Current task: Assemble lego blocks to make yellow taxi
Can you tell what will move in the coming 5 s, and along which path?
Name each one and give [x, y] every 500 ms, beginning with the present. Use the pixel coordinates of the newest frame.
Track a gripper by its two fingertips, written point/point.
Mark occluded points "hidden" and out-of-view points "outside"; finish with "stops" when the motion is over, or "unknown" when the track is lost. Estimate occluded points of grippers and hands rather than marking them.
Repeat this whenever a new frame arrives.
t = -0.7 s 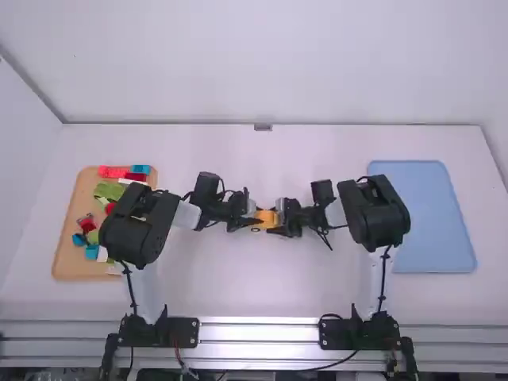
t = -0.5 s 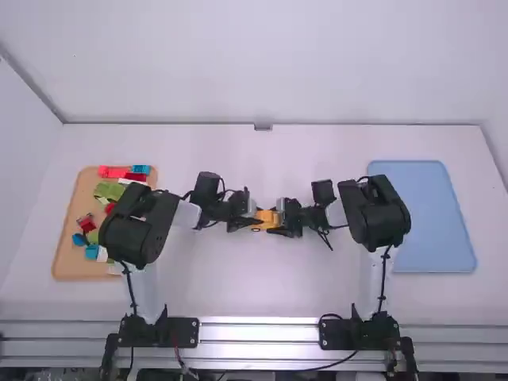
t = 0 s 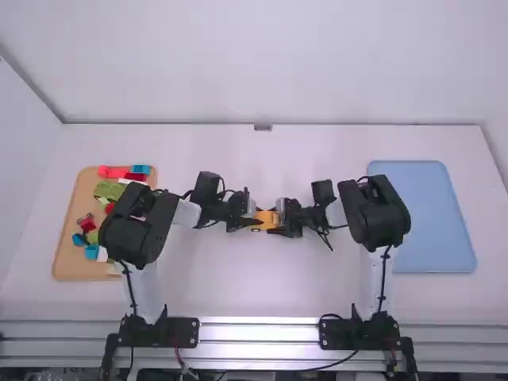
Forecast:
yellow lego taxi: [264, 220] [265, 220] [266, 220] [266, 221] [265, 221] [264, 221] [274, 210] [297, 197] [369, 186] [412, 199] [413, 205]
robot's left gripper: [263, 213]/[263, 222] [266, 213]/[266, 222] [265, 214]/[265, 222] [265, 214]/[266, 223] [266, 213]/[266, 222] [262, 213]/[262, 227] [239, 198]/[242, 215] [210, 181]/[223, 205] [210, 178]/[224, 204] [209, 176]/[225, 203] [195, 177]/[218, 193]
robot's right gripper: [267, 229]/[267, 213] [269, 229]/[269, 213] [268, 229]/[268, 213] [268, 229]/[268, 213] [268, 229]/[269, 213] [267, 231]/[266, 214] [267, 230]/[267, 214] [292, 202]/[298, 187] [371, 196]/[386, 186] [403, 204]/[424, 203] [400, 198]/[433, 201]

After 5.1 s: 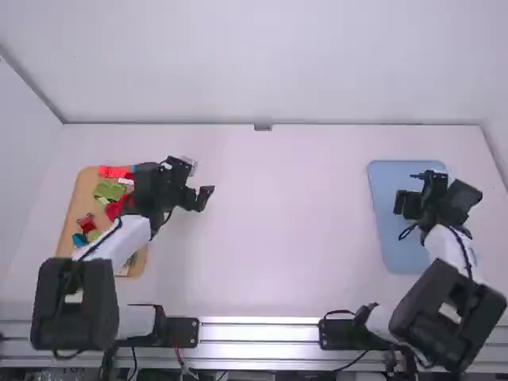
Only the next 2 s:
robot's left gripper: [188, 175]/[214, 189] [156, 158]/[192, 170] [151, 178]/[180, 182] [155, 209]/[170, 211] [161, 217]/[166, 217]
robot's right gripper: [398, 194]/[433, 197] [359, 169]/[398, 158] [346, 184]/[376, 177] [354, 213]/[369, 213] [358, 221]/[363, 222]

